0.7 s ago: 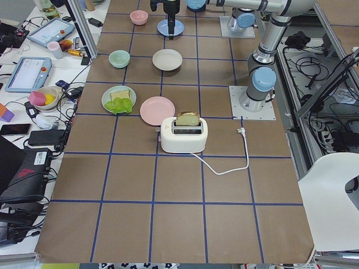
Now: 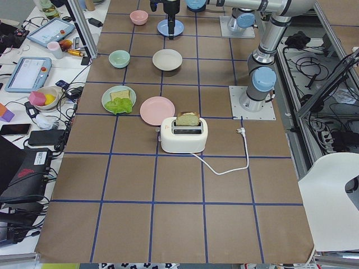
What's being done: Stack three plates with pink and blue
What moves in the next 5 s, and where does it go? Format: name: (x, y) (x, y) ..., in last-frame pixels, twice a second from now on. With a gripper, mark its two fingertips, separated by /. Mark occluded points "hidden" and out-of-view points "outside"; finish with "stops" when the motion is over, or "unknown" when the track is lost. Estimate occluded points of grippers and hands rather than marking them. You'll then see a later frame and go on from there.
pink plate: (158, 110) (158, 110) (158, 110) (158, 110) (157, 110) (157, 109) (156, 107) (158, 97) (163, 78) (168, 60) (168, 57)
blue plate: (171, 27) (171, 27) (171, 27) (171, 27) (171, 27) (171, 27) (170, 27) (166, 26) (164, 26) (161, 25) (161, 22)
right gripper (near arm): (171, 39)/(171, 37) (171, 40)/(171, 38) (167, 50)/(167, 47) (156, 78)/(156, 75) (153, 90)/(153, 87) (154, 93)/(154, 90) (156, 94)/(156, 92) (158, 84)/(158, 82) (163, 65)/(163, 64) (167, 49)/(167, 47) (168, 46)/(168, 44)
left gripper (far arm): (169, 17)/(169, 15) (169, 17)/(169, 15) (169, 16)/(169, 14) (168, 15)/(168, 13) (168, 17)/(168, 15) (167, 20)/(167, 18) (167, 22)/(167, 20) (167, 21)/(167, 19) (165, 19)/(165, 18) (163, 18)/(163, 16) (162, 15)/(162, 13)

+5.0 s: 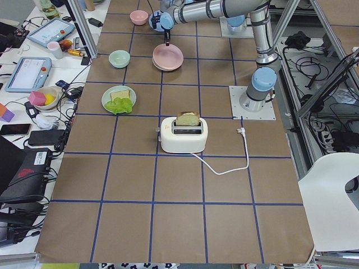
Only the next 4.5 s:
blue plate: (161, 22) (160, 26) (160, 30) (159, 33) (162, 41) (164, 48) (166, 55) stops
right gripper (near arm): (168, 46)/(168, 44) (166, 44)/(166, 42) (165, 42)/(165, 40) (163, 40)/(163, 37) (165, 41)/(165, 39) (167, 43)/(167, 40) (169, 45)/(169, 42) stops
left gripper (far arm): (162, 15)/(162, 13) (162, 18)/(162, 16) (162, 21)/(162, 19) (162, 24)/(162, 22) (163, 30)/(163, 28) (164, 36)/(164, 34) (165, 42)/(165, 40) (166, 39)/(166, 36) (167, 34)/(167, 32) (168, 30)/(168, 28)

